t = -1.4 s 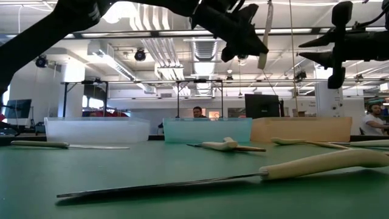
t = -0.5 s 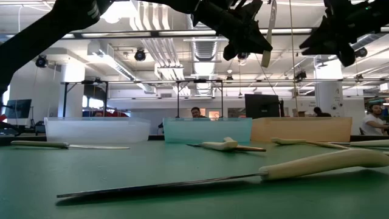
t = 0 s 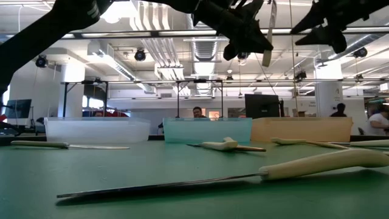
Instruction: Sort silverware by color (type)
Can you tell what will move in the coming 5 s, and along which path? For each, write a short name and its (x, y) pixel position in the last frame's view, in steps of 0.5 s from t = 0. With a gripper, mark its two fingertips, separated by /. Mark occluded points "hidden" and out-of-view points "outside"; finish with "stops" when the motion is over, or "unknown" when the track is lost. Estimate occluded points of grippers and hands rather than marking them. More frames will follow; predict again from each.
cream-handled knife: (270, 32) (273, 30) (276, 28) (282, 32) (289, 42) hidden hidden hidden hidden hidden hidden
robot's left gripper: (271, 48)/(272, 46) (277, 43)/(278, 41) (280, 40)/(281, 39) (280, 40)/(282, 36) (274, 48)/(281, 37) (273, 23)/(278, 10) outside outside outside outside outside
robot's right gripper: (285, 38)/(290, 47) (273, 29)/(277, 39) (268, 30)/(270, 38) (269, 30)/(270, 32) (281, 48)/(282, 49) (289, 95)/(290, 95) (293, 112)/(294, 111) (295, 93)/(299, 94) (336, 89)/(338, 92) (361, 100)/(367, 103) (385, 132)/outside

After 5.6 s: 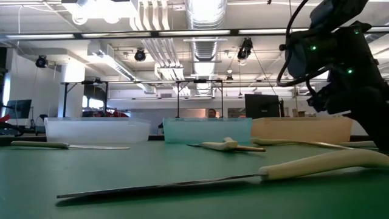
cream-handled knife: (349, 144) (328, 112) (306, 81) (302, 85) hidden hidden hidden hidden hidden hidden hidden
cream-handled knife: (286, 142) (280, 143) (274, 143) stops
robot's left gripper: outside outside outside (152, 1)/outside outside outside outside outside outside outside outside
robot's right gripper: outside outside (317, 79)/(319, 78) (313, 90)/(314, 88) (313, 104)/(315, 99) (299, 100)/(301, 101) (268, 88)/(262, 89) (246, 114)/(241, 114) (241, 131)/(236, 130) (246, 139)/(240, 138) (244, 144)/(240, 143)

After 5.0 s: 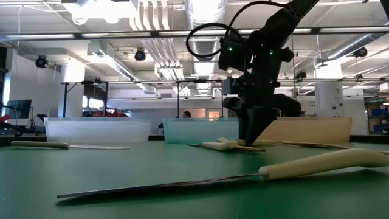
cream-handled knife: (272, 143) (269, 118) (272, 96) (291, 107) (294, 114) hidden hidden hidden hidden hidden hidden
slim gold knife: (320, 145) (320, 146) (321, 146) (321, 146) (321, 146) (321, 146) (321, 146) (321, 146) (321, 146) (321, 146) (311, 146)
robot's right gripper: (244, 144)/(240, 143) (242, 127)/(239, 127) (245, 85)/(244, 84) (270, 111)/(270, 110) (269, 114)/(269, 113) (275, 106)/(279, 106) (320, 86)/(329, 91) outside outside outside outside

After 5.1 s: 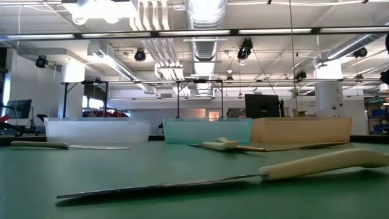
slim gold knife: (385, 154) (380, 116) (315, 98) (261, 52) (253, 21) (248, 9) (248, 7) (247, 6) (217, 14) (165, 36) (134, 58)
slim gold knife: (309, 147) (321, 146) (322, 146) (315, 148) (314, 146) (317, 147) (322, 146) (322, 146) (315, 146) (313, 146) (321, 145)
robot's left gripper: outside outside outside outside outside outside outside (250, 7)/(251, 6) (221, 13)/(221, 13) (162, 43)/(162, 43) (133, 67)/(133, 68)
robot's right gripper: outside outside (324, 102)/(325, 102) (262, 52)/(262, 52) (258, 17)/(259, 17) (249, 8)/(249, 8) (248, 6)/(249, 6) (248, 6)/(248, 7) (252, 9)/(254, 11) (270, 38)/(274, 42) (276, 61)/(280, 63)

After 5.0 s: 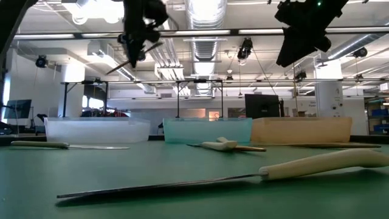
slim gold knife: (134, 58) (111, 87) hidden hidden hidden hidden hidden hidden hidden hidden hidden
slim gold knife: (321, 145) (321, 146) (321, 146) (321, 146) (319, 140) (313, 125) (300, 104) (259, 57) (223, 18) (209, 8) (198, 9)
robot's left gripper: (133, 67)/(133, 68) (112, 97)/(112, 97) (113, 102)/(115, 102) (155, 41)/(156, 35) (163, 5)/outside (162, 5)/outside outside outside (198, 2)/outside (203, 0)/outside (209, 3)/outside
robot's right gripper: (276, 61)/(280, 63) (267, 80)/(271, 81) (269, 91)/(275, 94) (307, 126)/(317, 127) (320, 151)/(330, 150) (334, 160)/(334, 160) (304, 103)/(305, 103) (238, 36)/(238, 36) (227, 21)/(228, 22) (212, 9)/(212, 9) (203, 12)/(203, 13)

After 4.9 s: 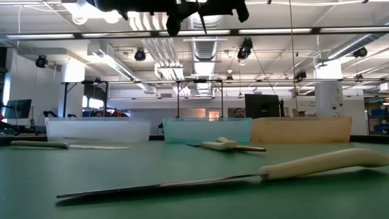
slim gold knife: (199, 9) (197, 10) (159, 19) (121, 68) (108, 94) hidden hidden hidden hidden hidden hidden
cream-handled knife: (227, 142) (227, 142) (227, 142) (227, 142) (227, 142) (227, 142) (227, 142) (239, 140) (251, 138) (269, 139) (293, 144)
robot's left gripper: (208, 2)/outside (208, 7)/(209, 6) (166, 36)/(166, 36) (122, 83)/(122, 83) (108, 101)/(108, 101) (147, 50)/(147, 47) (149, 8)/(148, 4) (142, 2)/outside (138, 0)/outside outside outside
robot's right gripper: (203, 10)/(204, 11) (206, 10)/(207, 10) (220, 10)/(221, 11) (230, 26)/(232, 28) (233, 30)/(234, 32) (239, 74)/(243, 75) (233, 121)/(244, 123) (219, 134)/(231, 136) (226, 144)/(229, 144) (238, 102)/(240, 102) (271, 75)/(271, 75)

